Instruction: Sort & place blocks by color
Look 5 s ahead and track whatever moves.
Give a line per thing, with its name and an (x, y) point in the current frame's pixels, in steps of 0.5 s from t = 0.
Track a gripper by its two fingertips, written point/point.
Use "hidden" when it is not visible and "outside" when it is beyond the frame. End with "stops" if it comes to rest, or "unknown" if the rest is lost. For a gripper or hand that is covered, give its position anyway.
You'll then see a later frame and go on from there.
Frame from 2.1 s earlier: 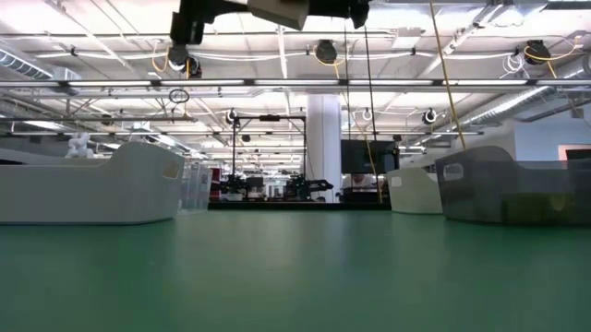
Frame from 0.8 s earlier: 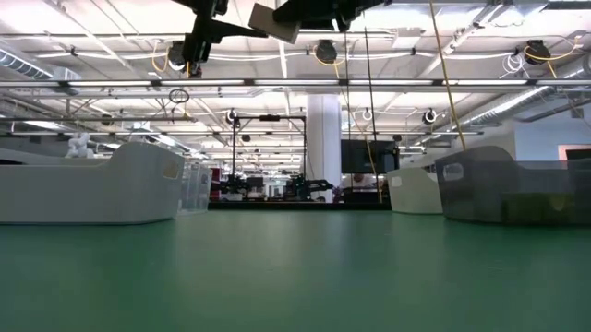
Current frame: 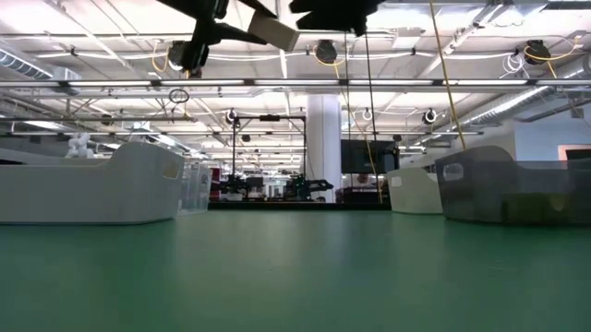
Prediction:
tan wooden block: (273, 32) (203, 105) (161, 148) hidden hidden hidden hidden hidden hidden hidden hidden
robot's left gripper: (268, 39)/(275, 20) (210, 126)/(221, 120) (145, 168)/(158, 169) (134, 173)/(155, 175) (174, 150)/(197, 145) (193, 137)/(215, 129) stops
robot's right gripper: (288, 11)/(295, 26) outside/(386, 25) outside/(550, 31) outside/(556, 43) outside outside outside outside outside outside outside

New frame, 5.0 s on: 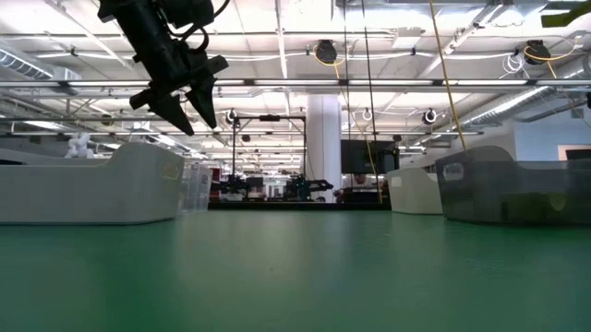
green cylinder block: (567, 15) (555, 26) (516, 77) (511, 125) (533, 157) (532, 184) (516, 202) (511, 206) stops
robot's left gripper: (195, 135)/(216, 128) (195, 135)/(216, 128) (195, 135)/(216, 127) (195, 134)/(217, 126) (204, 130)/(226, 119) (205, 130)/(226, 119) (209, 66)/(221, 50) (171, 45)/(175, 24) (181, 59)/(182, 34) (175, 63)/(173, 37) (175, 69)/(173, 41)
robot's right gripper: outside outside (495, 63)/(504, 80) (498, 127)/(507, 130) (536, 171)/(540, 171) (524, 170)/(536, 172) (451, 102)/(456, 126) (404, 53)/(410, 76) (395, 37)/(401, 58) (398, 27)/(392, 50) (417, 34)/(408, 58)

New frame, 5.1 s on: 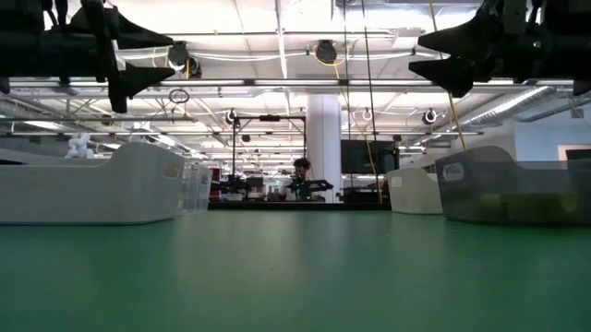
robot's left gripper: (175, 69)/(173, 41) (175, 70)/(173, 42) (175, 70)/(173, 42) (173, 65)/(170, 36) (159, 42)/(153, 10) (138, 34)/(133, 5) (121, 34)/(119, 7) stops
robot's right gripper: (419, 35)/(410, 60) (429, 62)/(418, 88) (430, 71)/(419, 98) (430, 71)/(420, 98) (443, 33)/(429, 66) outside/(449, 30) outside/(467, 10) outside/(473, 5) stops

